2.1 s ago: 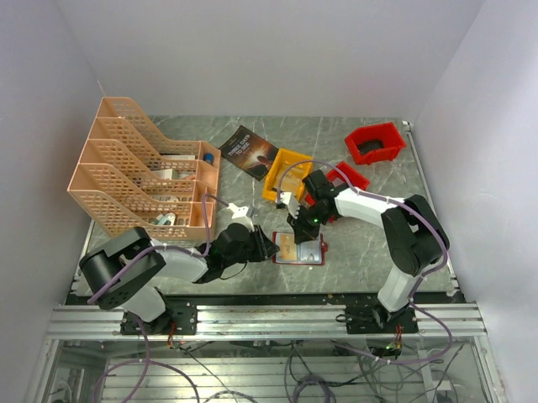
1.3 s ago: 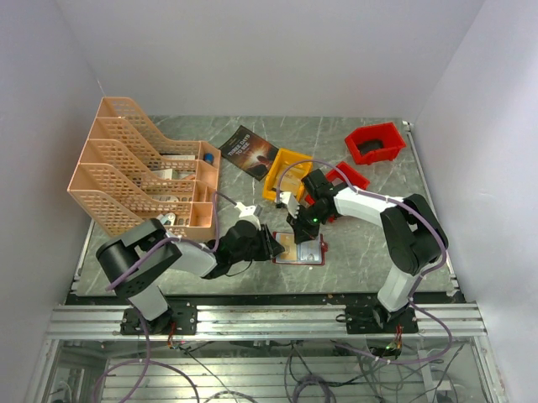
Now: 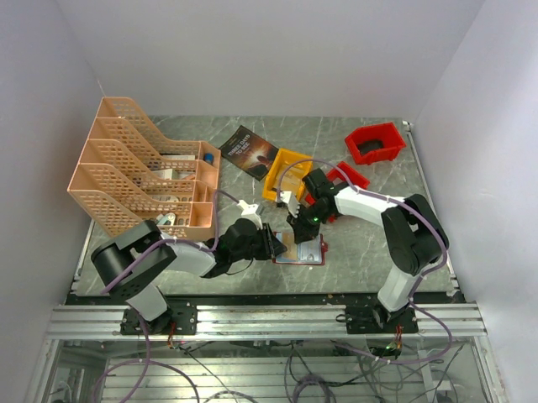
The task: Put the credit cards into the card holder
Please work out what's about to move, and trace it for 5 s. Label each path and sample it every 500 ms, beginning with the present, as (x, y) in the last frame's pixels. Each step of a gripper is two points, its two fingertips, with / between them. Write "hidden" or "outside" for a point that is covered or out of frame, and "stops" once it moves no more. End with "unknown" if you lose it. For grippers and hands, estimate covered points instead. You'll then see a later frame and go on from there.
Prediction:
black credit card: (369, 147) (369, 147) (369, 147) (369, 147) (369, 147) hidden (369, 147) (370, 151) (374, 159) (378, 167) (379, 170)
gold credit card: (289, 247) (298, 244) (308, 246) stops
red bin with black cards: (375, 143) (375, 143) (375, 143) (375, 143) (375, 143) (375, 143) (374, 144) (373, 147) (377, 155) (381, 163) (382, 166)
robot's left gripper: (282, 248)/(286, 248) (294, 246)/(298, 246) (307, 252)/(313, 253) (281, 235)/(289, 238) (252, 236)/(271, 240) (250, 240)/(269, 243) stops
robot's right gripper: (296, 242)/(296, 240) (304, 225)/(305, 223) (321, 209)/(323, 206) (329, 203)/(331, 200) (333, 191)/(342, 182) (335, 177)/(343, 168) (370, 138)/(371, 138) (372, 153)/(372, 153) (380, 182)/(380, 181) (382, 158)/(389, 153) (375, 169)/(385, 162)

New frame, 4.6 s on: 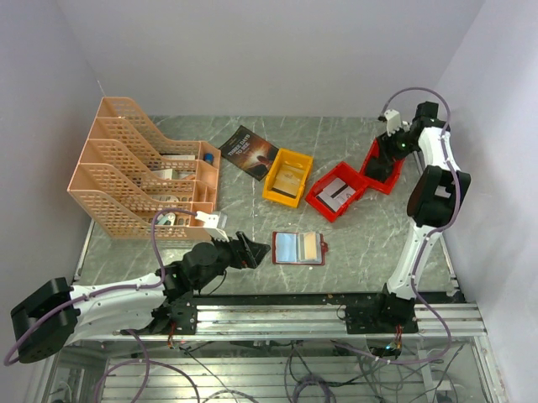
black credit card: (379, 170) (379, 170) (378, 170) (374, 176) (370, 182) (367, 186) (363, 189) stops
red bin with black cards: (382, 165) (382, 167) (382, 168) (379, 173) (375, 179) (372, 183) (369, 185) stops
red bin with silver cards: (337, 191) (337, 191) (337, 191) (333, 194) (327, 197) (323, 199) (319, 200) stops
robot's right gripper: (378, 163)/(387, 156) (374, 169)/(384, 162) (373, 171)/(380, 166) (371, 171)/(373, 169) (368, 176)/(370, 175) (363, 179)/(365, 179) (358, 182)/(360, 181) (354, 190)/(357, 189) (352, 189)/(352, 189) (359, 183)/(360, 182) (357, 186)/(358, 186)

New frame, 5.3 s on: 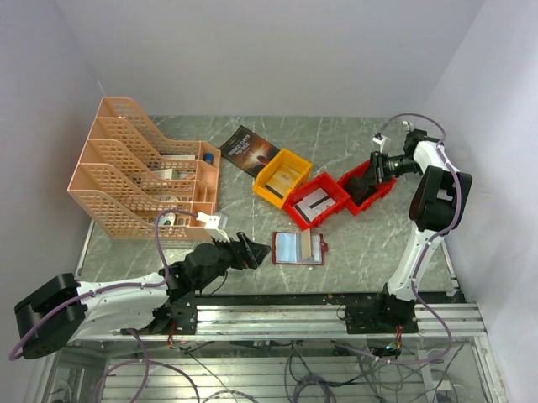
black credit card: (360, 188) (359, 189) (360, 187) (359, 184) (362, 183) (367, 179) (377, 172) (352, 186) (318, 217) (302, 240) (302, 241)
robot's left gripper: (251, 244)/(269, 246) (250, 244)/(268, 246) (249, 244)/(267, 245) (249, 245)/(268, 246) (249, 245)/(268, 246) (249, 244)/(267, 246) (249, 244)/(267, 245) (252, 244)/(268, 247) (262, 238)/(278, 246) (284, 237)/(297, 250) (290, 247)/(295, 253)
robot's right gripper: (356, 185)/(358, 185) (347, 192)/(349, 192) (353, 186)/(353, 186) (355, 182)/(356, 182) (355, 184)/(356, 184) (358, 181)/(359, 181) (371, 175)/(371, 176) (365, 169)/(366, 168) (313, 215)/(313, 215) (298, 243)/(298, 243) (297, 245)/(297, 244)

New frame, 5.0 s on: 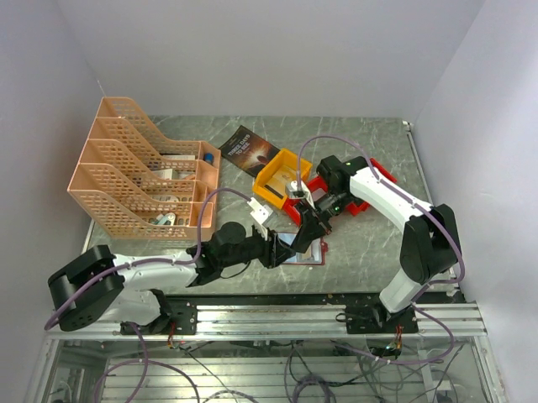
black credit card: (302, 241) (303, 242) (298, 241) (294, 241) (291, 250) (289, 254) (290, 256) (275, 264) (274, 256) (278, 249) (286, 247)
robot's left gripper: (290, 247)/(295, 253) (297, 252)/(297, 252) (289, 255)/(289, 255) (287, 249)/(291, 254) (280, 230)/(286, 237) (287, 241)/(290, 245) (289, 246)/(289, 246) (271, 256)/(271, 256) (268, 247)/(268, 247) (273, 240)/(273, 240) (279, 240)/(279, 240)
robot's right gripper: (297, 245)/(297, 244) (297, 247)/(296, 245) (303, 239)/(300, 230) (299, 239)/(299, 239) (297, 248)/(297, 247) (295, 251)/(295, 251) (295, 252)/(295, 251) (304, 238)/(304, 235) (307, 240)/(307, 240) (315, 246)/(315, 245) (316, 246)/(316, 245)

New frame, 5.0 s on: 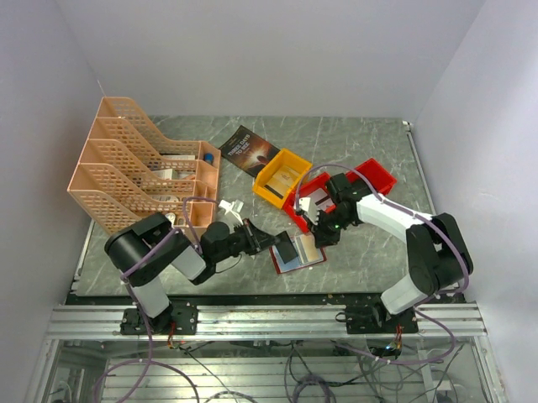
black credit card: (286, 247) (286, 248) (287, 250) (288, 250) (290, 249) (291, 251) (293, 252) (295, 252) (298, 251) (301, 250) (303, 249)
robot's left gripper: (279, 240)/(279, 240) (278, 244)/(278, 244) (281, 246)/(281, 246) (283, 243)/(283, 243) (284, 244)/(284, 244) (286, 244)/(286, 244) (288, 246)/(288, 246) (288, 247)/(288, 247) (291, 246)/(291, 246) (294, 245)/(294, 245) (295, 245)/(295, 245)
robot's right gripper: (316, 246)/(316, 245) (316, 248)/(317, 246) (316, 248)/(317, 246) (316, 248)/(317, 246) (316, 248)/(317, 246) (316, 248)/(317, 246) (316, 248)/(317, 246) (316, 248)/(317, 246) (316, 248)/(317, 246) (316, 248)/(317, 245) (303, 243)/(303, 240)

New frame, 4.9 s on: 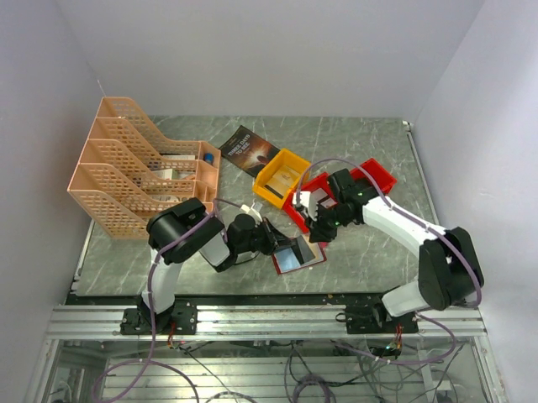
robot's right gripper: (310, 241)/(310, 237) (284, 259)/(284, 259) (288, 251)/(288, 250) (291, 249)/(291, 248) (295, 247)/(295, 246) (305, 237)/(305, 236) (320, 234)/(320, 233) stops

